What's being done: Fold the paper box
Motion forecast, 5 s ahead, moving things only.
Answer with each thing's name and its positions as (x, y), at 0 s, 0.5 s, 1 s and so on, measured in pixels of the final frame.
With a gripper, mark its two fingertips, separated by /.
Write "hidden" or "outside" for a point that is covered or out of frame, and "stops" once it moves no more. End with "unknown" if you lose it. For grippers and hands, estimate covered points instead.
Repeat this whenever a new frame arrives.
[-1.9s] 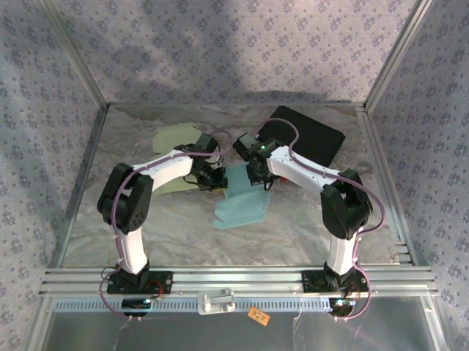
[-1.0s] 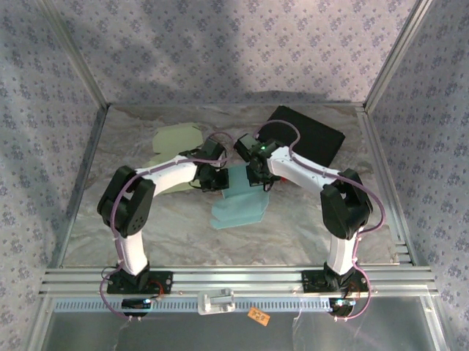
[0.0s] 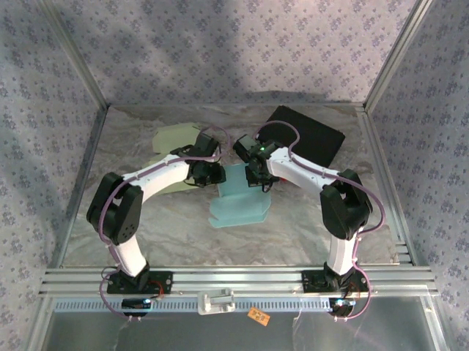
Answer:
light blue paper box: (240, 195) (241, 195) (241, 193) (242, 177) (243, 164) (243, 162) (243, 164) (247, 166) stops
robot's left gripper: (214, 181)/(221, 179) (218, 181)/(219, 181) (211, 181)/(224, 179) (190, 169)/(199, 161) (204, 177)/(216, 164) (213, 171)/(224, 161) (201, 158)/(216, 150) (219, 145)/(234, 148) (228, 140)/(239, 146) (228, 145)/(238, 151) (230, 148)/(234, 151)
robot's right gripper: (262, 180)/(263, 180) (262, 181)/(263, 181) (264, 181)/(265, 181) (273, 181)/(274, 182) (261, 179)/(262, 180) (259, 180)/(259, 181) (264, 178)/(264, 179) (271, 171)/(272, 171) stops

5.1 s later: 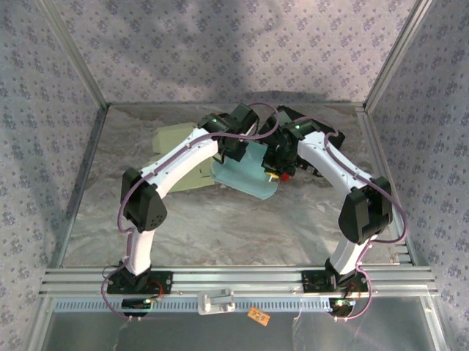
light blue paper box: (247, 168) (246, 168) (247, 167) (251, 168) (253, 172) (253, 177) (253, 182) (242, 190) (224, 199) (220, 200) (226, 195)
robot's left gripper: (231, 149)/(233, 150) (231, 147)/(232, 148) (229, 143)/(244, 148) (196, 146)/(211, 140) (218, 174)/(232, 169) (222, 171)/(228, 170) (223, 172)/(224, 172) (217, 172)/(219, 172) (179, 187)/(193, 182) (171, 201)/(183, 192) (170, 204)/(182, 196)
robot's right gripper: (270, 174)/(271, 174) (269, 173)/(270, 174) (270, 174)/(271, 174) (274, 187)/(275, 188) (267, 191)/(268, 192) (265, 193)/(266, 194) (262, 197)/(262, 198) (261, 201)/(261, 201) (267, 199)/(268, 199) (233, 175)/(249, 175) (230, 184)/(243, 176)

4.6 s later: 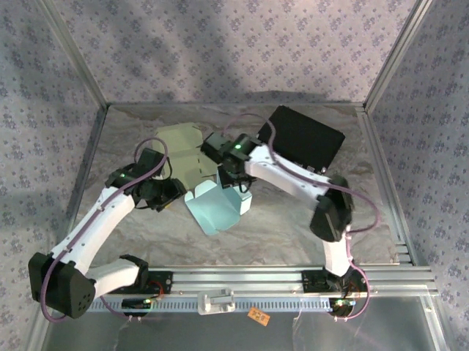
light blue paper box: (220, 200) (228, 194) (236, 188) (244, 182) (244, 182) (245, 179) (232, 184) (225, 189) (225, 192) stops
robot's left gripper: (171, 202)/(182, 194) (171, 204)/(182, 197) (178, 203)/(190, 195) (196, 194)/(207, 186) (206, 185)/(216, 179) (215, 182)/(215, 182) (208, 173)/(208, 173) (211, 172)/(211, 173) (219, 173)/(219, 173) stops
robot's right gripper: (231, 181)/(246, 177) (234, 181)/(246, 174) (262, 184)/(272, 182) (268, 185)/(278, 186) (267, 185)/(277, 186) (266, 185)/(277, 187) (259, 170)/(272, 174) (260, 153)/(268, 154) (252, 176)/(260, 168) (247, 175)/(252, 169) (254, 177)/(261, 169)

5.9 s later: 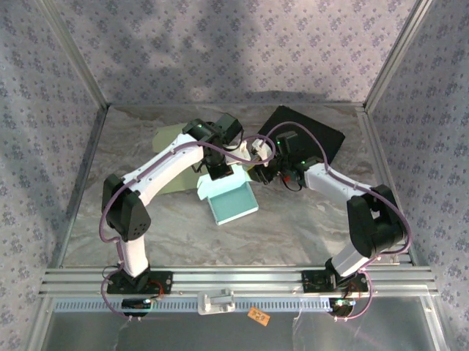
light blue paper box: (228, 194) (229, 193) (229, 192) (230, 192) (230, 192) (231, 192) (232, 192) (232, 192) (232, 191) (232, 190) (233, 173)
robot's left gripper: (221, 172)/(221, 172) (205, 158)/(214, 166) (189, 178)/(199, 182) (194, 180)/(204, 184) (197, 177)/(207, 181) (204, 181)/(209, 183) (201, 183)/(207, 185) (198, 181)/(208, 185) (200, 186)/(208, 189) (205, 186)/(206, 186) (208, 168)/(208, 168)
robot's right gripper: (247, 172)/(249, 169) (249, 174)/(249, 173) (251, 173)/(251, 173) (251, 173)/(252, 173) (252, 173)/(252, 173) (252, 174)/(252, 173) (252, 173)/(252, 173) (252, 173)/(252, 172) (251, 172)/(252, 172) (251, 171)/(251, 171) (251, 155)/(251, 155)

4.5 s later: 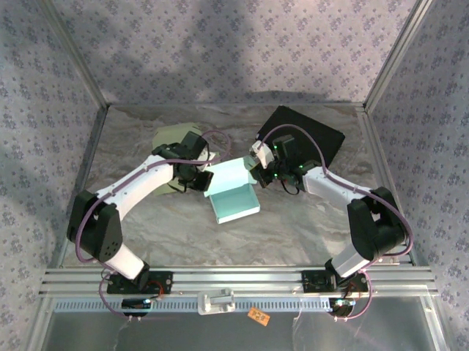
light blue paper box: (232, 190) (233, 173) (235, 166) (229, 163) (219, 166) (220, 167) (222, 172) (226, 176) (229, 178) (231, 181) (232, 186)
robot's left gripper: (205, 187)/(206, 187) (208, 168)/(208, 168) (212, 158)/(212, 158) (213, 159)/(213, 159) (199, 164)/(199, 164) (199, 167)/(199, 167) (203, 169)/(204, 169) (206, 171)/(207, 171) (208, 172)/(208, 172) (211, 174)/(211, 174) (213, 179)/(213, 179)
robot's right gripper: (251, 171)/(251, 171) (251, 155)/(251, 155) (252, 148)/(252, 148) (251, 150)/(251, 150) (238, 155)/(239, 155) (235, 155)/(235, 155) (233, 163)/(243, 162) (230, 175)/(246, 179) (248, 140)/(260, 151) (249, 157)/(259, 167) (249, 176)/(257, 182)

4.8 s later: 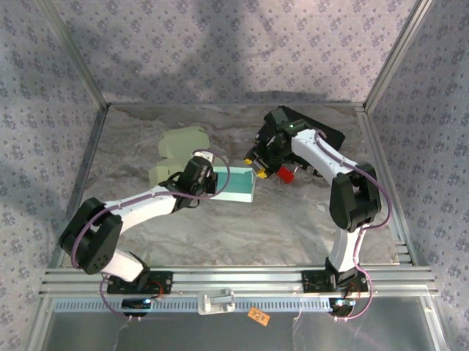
light blue paper box: (232, 184) (231, 189) (229, 195) (229, 198) (230, 201) (231, 203) (231, 205) (232, 207) stops
robot's left gripper: (212, 176)/(212, 176) (211, 185)/(217, 186) (197, 203)/(209, 204) (181, 177)/(193, 171) (201, 190)/(212, 186) (204, 198)/(214, 195) (206, 205)/(214, 202) (206, 201)/(214, 199) (205, 195)/(215, 193) (210, 199)/(219, 198) (213, 200)/(218, 200)
robot's right gripper: (247, 165)/(257, 174) (250, 182)/(256, 187) (247, 190)/(252, 194) (250, 190)/(256, 194) (244, 192)/(254, 197) (245, 194)/(255, 198) (251, 196)/(262, 199) (251, 200)/(261, 202) (248, 193)/(262, 197) (249, 198)/(263, 203) (251, 197)/(264, 203)

